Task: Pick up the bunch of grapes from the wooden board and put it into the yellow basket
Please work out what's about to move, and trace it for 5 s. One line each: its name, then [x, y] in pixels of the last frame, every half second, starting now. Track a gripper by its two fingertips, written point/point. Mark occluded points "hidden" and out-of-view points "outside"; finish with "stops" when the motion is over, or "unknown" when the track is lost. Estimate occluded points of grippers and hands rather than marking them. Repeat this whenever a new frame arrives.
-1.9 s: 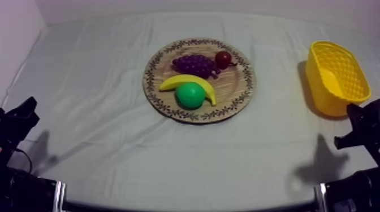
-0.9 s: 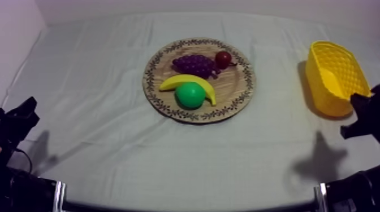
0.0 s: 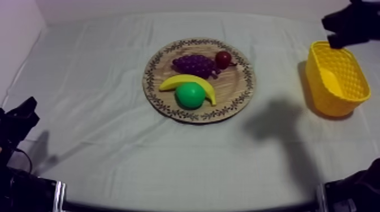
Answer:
robot's right gripper: [327, 25]/[328, 25] outside outside outside outside [206, 3]/[206, 2] [207, 5]/[207, 4] [204, 20]/[214, 1] [199, 27]/outside [192, 45]/[207, 15] [188, 69]/[201, 40]

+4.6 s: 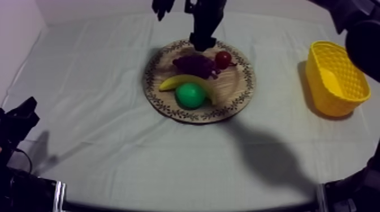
purple bunch of grapes: [195, 66] [195, 66] [194, 65] [193, 64] [193, 64] [192, 63] [199, 50] [226, 35] [262, 24] [318, 21] [352, 27]
robot's right gripper: [190, 50]/[205, 20] [187, 72]/[201, 44] [188, 78]/[201, 51] [190, 79]/[202, 53] [191, 81]/[202, 56] [192, 82]/[201, 62] [197, 68]/[207, 50] [218, 39]/[232, 21] [256, 46]/[273, 27] [309, 33]/[330, 21] [355, 35]/[375, 33]

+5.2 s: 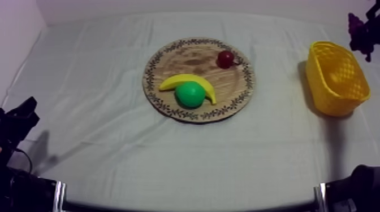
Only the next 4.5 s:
purple bunch of grapes: [359, 34] [350, 51] [341, 69] [333, 83] [329, 85] stops
robot's right gripper: [351, 39]/[371, 38] [336, 60]/[357, 59] [333, 76]/[353, 74] [328, 76]/[355, 72] [331, 71]/[360, 66] [336, 74]/[348, 72] [340, 107]/[341, 106] [345, 119]/[345, 119] [349, 112]/[350, 112] [349, 112]/[350, 112]

